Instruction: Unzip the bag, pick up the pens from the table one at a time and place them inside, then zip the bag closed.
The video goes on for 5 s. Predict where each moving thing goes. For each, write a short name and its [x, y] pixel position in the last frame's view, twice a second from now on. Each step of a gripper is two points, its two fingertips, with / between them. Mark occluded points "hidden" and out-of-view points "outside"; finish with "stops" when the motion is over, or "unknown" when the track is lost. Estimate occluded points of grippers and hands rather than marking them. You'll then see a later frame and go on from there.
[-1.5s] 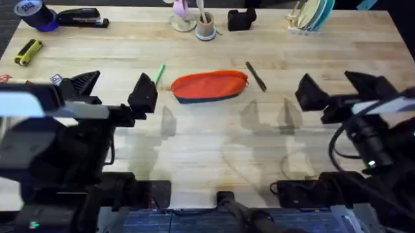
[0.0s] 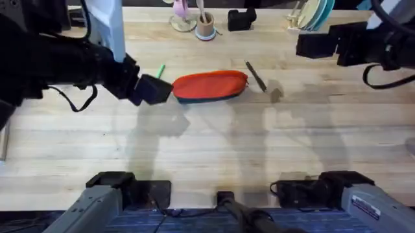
robot's left gripper: [137, 62]/[167, 83] [152, 57]/[168, 93] [156, 50]/[169, 86] [157, 50]/[170, 81] [160, 58]/[172, 86] [169, 66]/[177, 89] [180, 70]/[187, 93] [184, 81]/[184, 82] stops
robot's right gripper: [300, 42]/[336, 38] [300, 42]/[336, 38] [300, 41]/[336, 38] [300, 41]/[336, 38] [300, 42]/[336, 38] [300, 41]/[336, 39] [300, 41]/[336, 39] [295, 43]/[328, 41] [275, 57]/[300, 60] [274, 60]/[299, 58] [271, 70]/[294, 49]

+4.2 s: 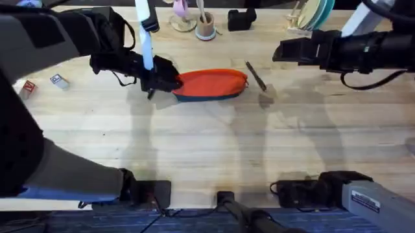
robot's right gripper: [275, 55]/[299, 60] [271, 67]/[295, 52] [269, 73]/[290, 50] [261, 76]/[273, 49] [261, 78]/[272, 55] [251, 88]/[259, 68] [241, 90]/[248, 69] [241, 87]/[245, 76] [243, 82]/[243, 82] [245, 68]/[245, 68] [229, 67]/[229, 67]

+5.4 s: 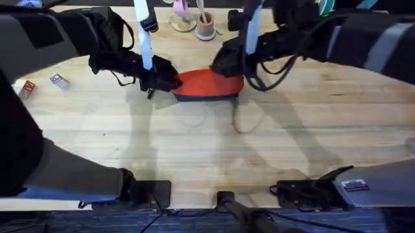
robot's left gripper: [183, 81]/[183, 81] [183, 81]/[183, 81] [183, 81]/[183, 81] [183, 81]/[183, 81] [180, 70]/[187, 93] [179, 74]/[185, 96] [156, 47]/[168, 81] [154, 47]/[166, 82] stops
robot's right gripper: [210, 64]/[210, 64] [186, 67]/[186, 67] [179, 79]/[182, 62] [201, 82]/[208, 54] [211, 67]/[219, 36] [218, 72]/[223, 38] [218, 71]/[222, 36] [219, 68]/[221, 38] [220, 54]/[220, 54] [215, 69]/[215, 69] [213, 72]/[213, 72]

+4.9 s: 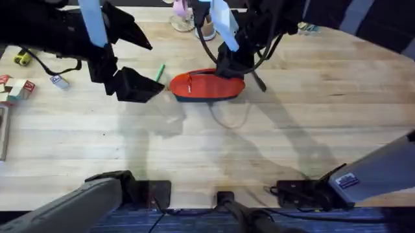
robot's right gripper: [214, 72]/[214, 72] [212, 79]/[212, 79] [211, 91]/[212, 66] [211, 91]/[212, 66] [216, 82]/[217, 52] [252, 56]/[266, 30] [262, 58]/[282, 40] [253, 59]/[275, 48] [248, 63]/[270, 56] [240, 66]/[261, 58] [244, 64]/[251, 61]

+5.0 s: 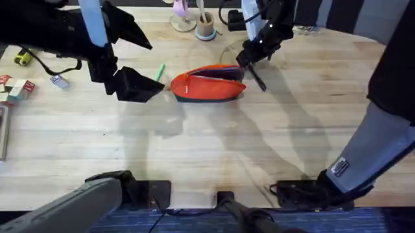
black pen: [256, 76] [260, 75] [272, 54] [251, 56] [234, 59] [227, 65] [225, 72] [225, 76] [224, 77] hidden hidden
robot's right gripper: [244, 64]/[251, 61] [252, 61]/[252, 61] [264, 34]/[264, 34] [237, 38]/[237, 38] [214, 48]/[214, 48] [210, 56]/[210, 56] [206, 65]/[206, 65] [205, 72]/[205, 72] [204, 75]/[204, 75] [203, 76]/[203, 76] [204, 91]/[202, 65]

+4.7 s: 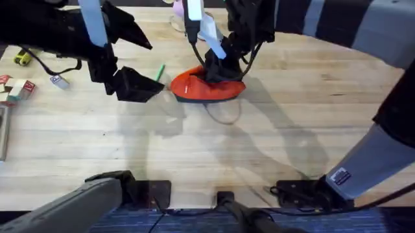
robot's left gripper: [153, 48]/[165, 82] [153, 48]/[165, 82] [145, 48]/[159, 82] [137, 48]/[157, 69] [142, 58]/[162, 71] [143, 54]/[163, 66] [144, 51]/[167, 60] [148, 62]/[170, 69] [145, 68]/[169, 74] stops
robot's right gripper: [203, 77]/[203, 77] [204, 91]/[202, 65] [201, 84]/[203, 57] [199, 66]/[210, 40] [200, 62]/[212, 35] stops

